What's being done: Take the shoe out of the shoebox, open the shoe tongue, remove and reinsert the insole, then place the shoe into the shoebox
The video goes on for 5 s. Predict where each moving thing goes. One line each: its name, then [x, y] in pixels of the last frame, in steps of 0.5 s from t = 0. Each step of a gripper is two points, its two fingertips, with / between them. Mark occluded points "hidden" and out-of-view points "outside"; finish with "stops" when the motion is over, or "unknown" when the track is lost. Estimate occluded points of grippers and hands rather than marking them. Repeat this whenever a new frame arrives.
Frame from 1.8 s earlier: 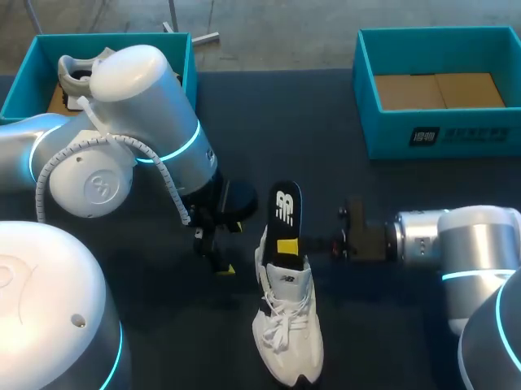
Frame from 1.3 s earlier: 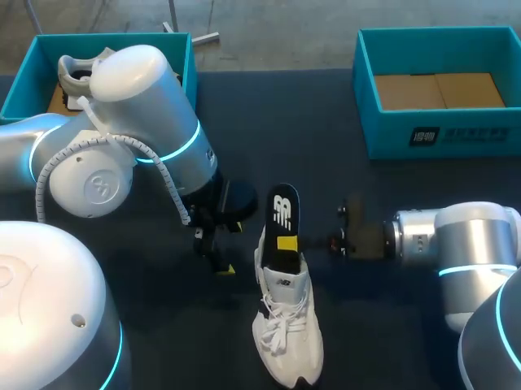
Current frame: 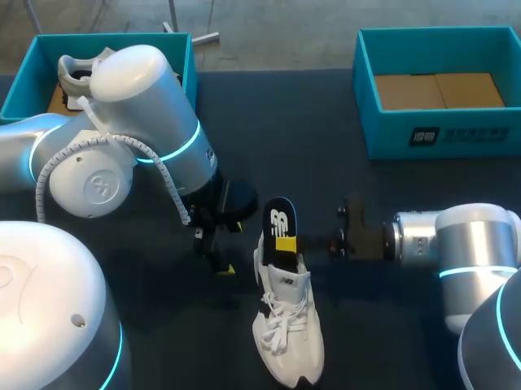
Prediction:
black insole: [282, 263] [283, 264] [282, 277] [281, 277] [282, 277] [283, 281] [283, 286] [282, 285] [283, 287] stops
robot's right gripper: [276, 244]/[277, 242] [277, 244]/[278, 244] [276, 258]/[276, 258] [273, 256]/[276, 254] [276, 244]/[278, 243] [280, 253]/[281, 253] [278, 256]/[281, 255] [279, 245]/[282, 245] [285, 251]/[285, 251] [281, 256]/[283, 256] [279, 247]/[286, 245]

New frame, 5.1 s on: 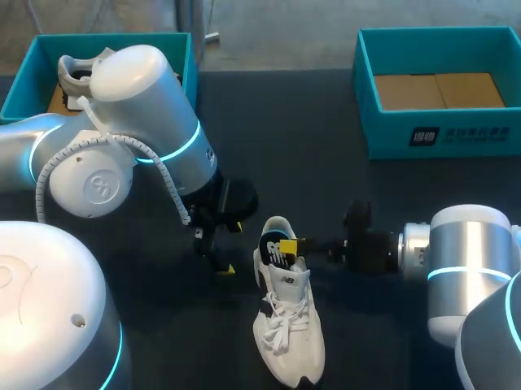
robot's left gripper: [235, 234]/[230, 271] [235, 234]/[230, 271] [235, 234]/[230, 271] [235, 234]/[230, 271] [235, 234]/[230, 271] [232, 229]/[225, 265] [217, 214]/[206, 250] [195, 202]/[176, 235] [178, 187]/[157, 220] [164, 179]/[142, 212] [163, 180]/[141, 212]
robot's right gripper: [280, 247]/[286, 245] [286, 249]/[286, 249] [283, 252]/[286, 252] [281, 242]/[297, 239] [287, 239]/[305, 234] [300, 237]/[321, 231] [305, 239]/[329, 233] [294, 244]/[322, 230] [272, 234]/[303, 225] [269, 235]/[306, 226] [276, 238]/[321, 232]

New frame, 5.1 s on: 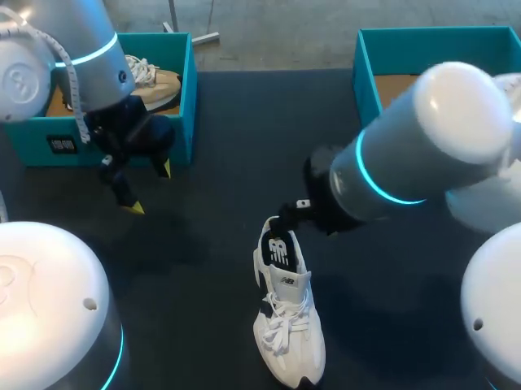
robot's left gripper: [163, 179]/[140, 211] [157, 174]/[133, 206] [151, 172]/[128, 204] [140, 168]/[114, 199] [134, 166]/[107, 197] stops
robot's right gripper: [276, 236]/[323, 231] [274, 242]/[325, 237] [275, 235]/[325, 230] [275, 239]/[309, 235] [270, 243]/[286, 240] [266, 240]/[266, 240] [270, 238]/[270, 238] [276, 241]/[276, 241] [280, 242]/[280, 242] [283, 253]/[283, 253] [283, 268]/[283, 268]

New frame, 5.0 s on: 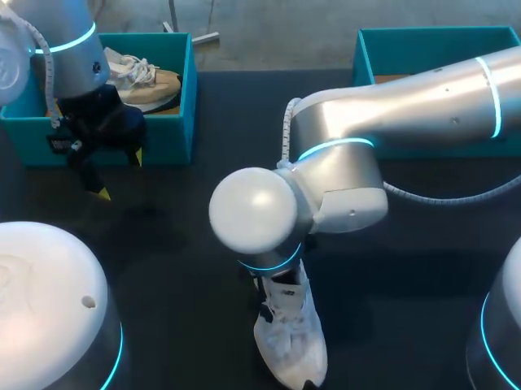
white sneaker: [287, 310] [287, 309] [286, 307] [282, 305] [269, 302] [269, 302] [269, 302] [269, 301] [269, 301] [267, 300] [266, 298]
black insole: [283, 297] [283, 297] hidden hidden [271, 291] hidden hidden [271, 290] [271, 291] [269, 290] [267, 288]
robot's right gripper: [283, 268]/[283, 268] [279, 247]/[279, 247] [275, 236]/[275, 236] [276, 236]/[276, 236] [274, 241]/[274, 241] [273, 230]/[273, 230] [275, 230]/[275, 230] [276, 238]/[276, 238] [274, 247]/[274, 247] [269, 264]/[269, 264] [273, 234]/[273, 234]

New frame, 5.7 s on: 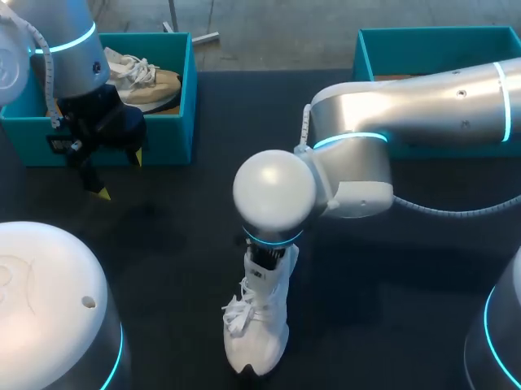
robot's right gripper: [272, 240]/[272, 240] [266, 259]/[266, 259] [270, 250]/[270, 250] [271, 249]/[271, 249] [269, 231]/[269, 231] [269, 242]/[269, 242] [265, 254]/[265, 254] [270, 241]/[270, 241] [272, 243]/[272, 243] [273, 244]/[273, 244] [277, 254]/[277, 254]

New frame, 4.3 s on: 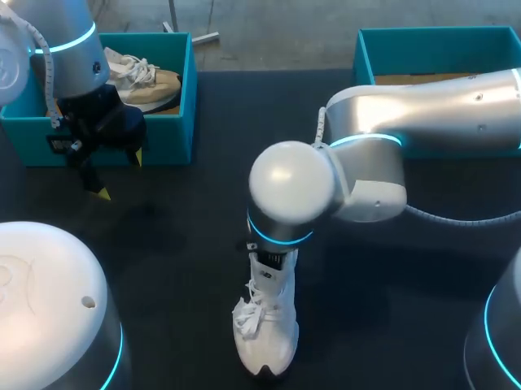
robot's right gripper: [271, 249]/[271, 249] [278, 246]/[278, 246] [276, 260]/[276, 260] [272, 250]/[272, 250] [276, 251]/[276, 251] [273, 254]/[273, 254] [263, 256]/[282, 254] [247, 259]/[292, 255] [243, 265]/[289, 258] [243, 274]/[289, 264] [249, 286]/[296, 272]

